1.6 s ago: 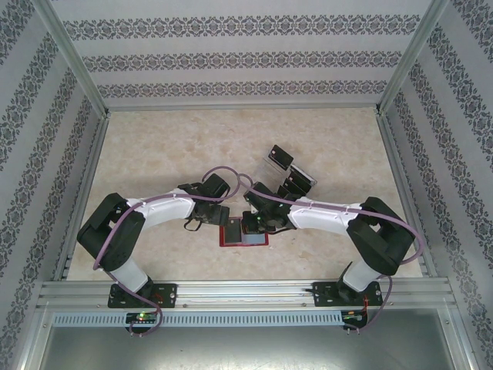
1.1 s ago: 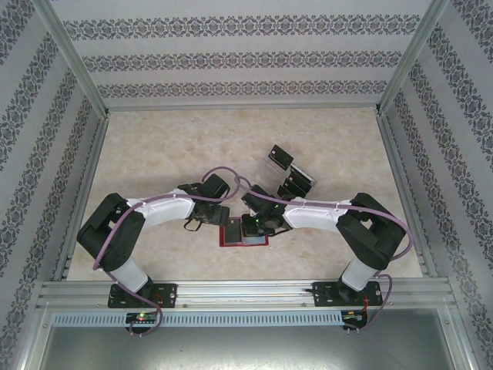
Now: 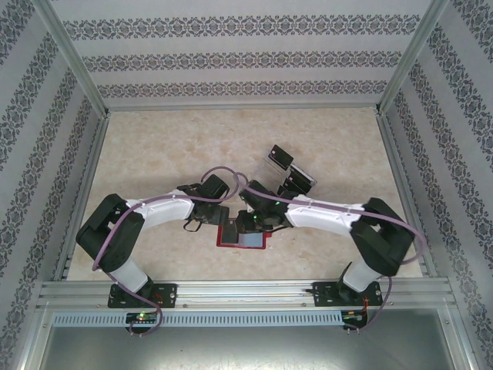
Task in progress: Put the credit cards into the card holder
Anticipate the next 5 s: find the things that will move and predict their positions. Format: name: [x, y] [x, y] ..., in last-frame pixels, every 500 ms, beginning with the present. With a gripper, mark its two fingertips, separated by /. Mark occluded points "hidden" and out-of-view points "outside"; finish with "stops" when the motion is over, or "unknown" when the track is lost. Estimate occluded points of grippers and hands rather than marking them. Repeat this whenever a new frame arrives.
robot's left gripper: [199, 215]/[221, 218] [198, 215]/[221, 218] [198, 215]/[221, 218] [199, 215]/[221, 218] [198, 215]/[221, 218] [182, 208]/[207, 207] [176, 209]/[201, 206] [169, 204]/[194, 200] [172, 209]/[196, 205] stops
robot's right gripper: [240, 228]/[245, 228] [250, 230]/[261, 229] [247, 231]/[257, 231] [239, 231]/[250, 231] [234, 228]/[244, 228] [226, 228]/[236, 228] [212, 228]/[222, 228] [203, 218]/[214, 217] [239, 229]/[256, 227] [237, 230]/[254, 229] [227, 229]/[244, 229]

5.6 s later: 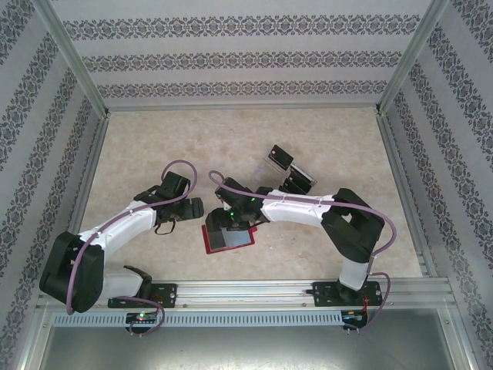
robot's left gripper: [174, 213]/[198, 210] [174, 213]/[198, 209] [174, 213]/[198, 209] [174, 213]/[198, 209] [174, 213]/[198, 209] [174, 213]/[198, 209] [175, 212]/[199, 208] [187, 217]/[209, 214] [188, 220]/[210, 217] stops
robot's right gripper: [210, 228]/[226, 228] [210, 232]/[226, 231] [227, 232]/[244, 230] [227, 234]/[244, 232] [219, 236]/[236, 235] [211, 236]/[227, 236] [207, 238]/[222, 238] stops

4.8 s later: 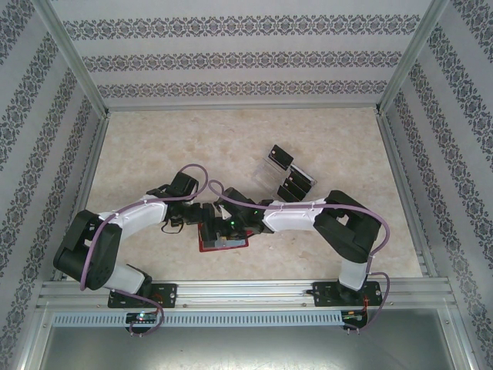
robot's left gripper: [188, 221]/[211, 218] [189, 222]/[211, 218] [188, 222]/[211, 219] [179, 210]/[205, 204] [163, 213]/[189, 205] [159, 223]/[185, 214] [159, 224]/[185, 215] [159, 224]/[184, 214] [160, 226]/[185, 216] stops
robot's right gripper: [204, 237]/[222, 237] [204, 237]/[221, 237] [205, 236]/[222, 236] [206, 235]/[222, 235] [204, 233]/[221, 234] [198, 229]/[215, 230] [190, 227]/[206, 228] [197, 214]/[216, 214] [217, 223]/[237, 223] [215, 228]/[235, 227] [212, 230]/[231, 230]

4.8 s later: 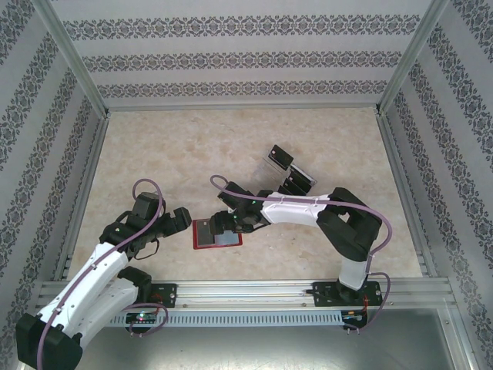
black credit card: [280, 157] [280, 157] [280, 157] [280, 157] [280, 157] [280, 157] hidden hidden hidden [254, 174] [244, 177]
robot's left gripper: [161, 227]/[186, 218] [162, 229]/[187, 219] [162, 229]/[187, 219] [153, 225]/[177, 214] [150, 226]/[174, 214] [160, 228]/[185, 217] [170, 226]/[195, 218] [171, 223]/[197, 215] [172, 223]/[197, 214] [172, 223]/[197, 215] [171, 224]/[198, 222]
robot's right gripper: [215, 230]/[234, 229] [209, 231]/[228, 230] [203, 228]/[223, 227] [188, 229]/[207, 228] [186, 222]/[205, 223] [248, 177]/[265, 175] [270, 177]/[276, 173] [266, 173]/[271, 169] [269, 174]/[269, 174] [266, 169]/[267, 169] [245, 178]/[245, 177]

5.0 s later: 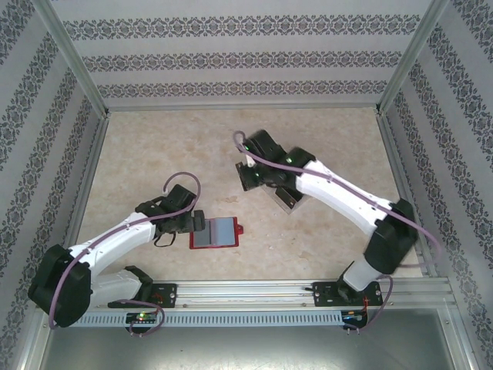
black credit card: [244, 177] [220, 224] [216, 225] [216, 227] [216, 230] [218, 231] [228, 226] [238, 219] [228, 222] [221, 226] [217, 230]
robot's left gripper: [171, 224]/[198, 221] [169, 230]/[197, 229] [166, 234]/[194, 231] [166, 234]/[193, 231] [166, 234]/[193, 231] [165, 234]/[193, 231] [168, 235]/[195, 232] [176, 231]/[204, 229] [167, 226]/[195, 223] [168, 232]/[196, 232] [166, 234]/[194, 233]
robot's right gripper: [245, 177]/[245, 176] [222, 224]/[223, 224] [218, 225]/[218, 225] [220, 228]/[220, 228] [218, 230]/[219, 230] [219, 233]/[219, 233] [233, 225]/[233, 225] [241, 219]/[241, 219] [238, 216]/[239, 216] [221, 229]/[222, 229] [219, 231]/[219, 231]

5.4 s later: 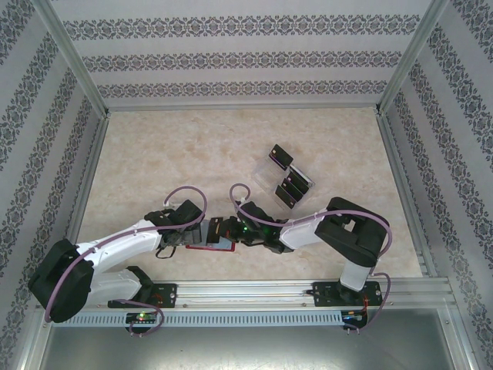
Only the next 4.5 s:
red card holder: [211, 235] [210, 236] [209, 236] [209, 236] [208, 237] [210, 237] [218, 235] [226, 232] [240, 227] [240, 227]
dark credit card: [199, 234] [198, 234] [197, 234] [196, 234] [196, 235] [197, 236] [205, 236] [213, 236] [227, 229] [227, 229]
black credit card: [215, 230] [214, 233] [212, 235] [211, 235] [210, 236] [212, 237] [219, 234] [227, 232] [241, 227] [241, 227]
robot's left gripper: [164, 235]/[193, 234] [164, 236]/[192, 234] [164, 236]/[192, 234] [164, 236]/[192, 234] [164, 236]/[192, 234] [164, 236]/[192, 233] [164, 235]/[192, 233] [168, 230]/[196, 228] [175, 224]/[203, 224] [186, 220]/[213, 220]
robot's right gripper: [217, 230]/[218, 230] [215, 233]/[216, 234] [215, 235]/[215, 235] [212, 236]/[212, 236] [205, 232]/[217, 237] [225, 226]/[241, 227] [235, 231]/[249, 229] [252, 218]/[252, 218] [271, 216]/[275, 216] [262, 212]/[270, 213]

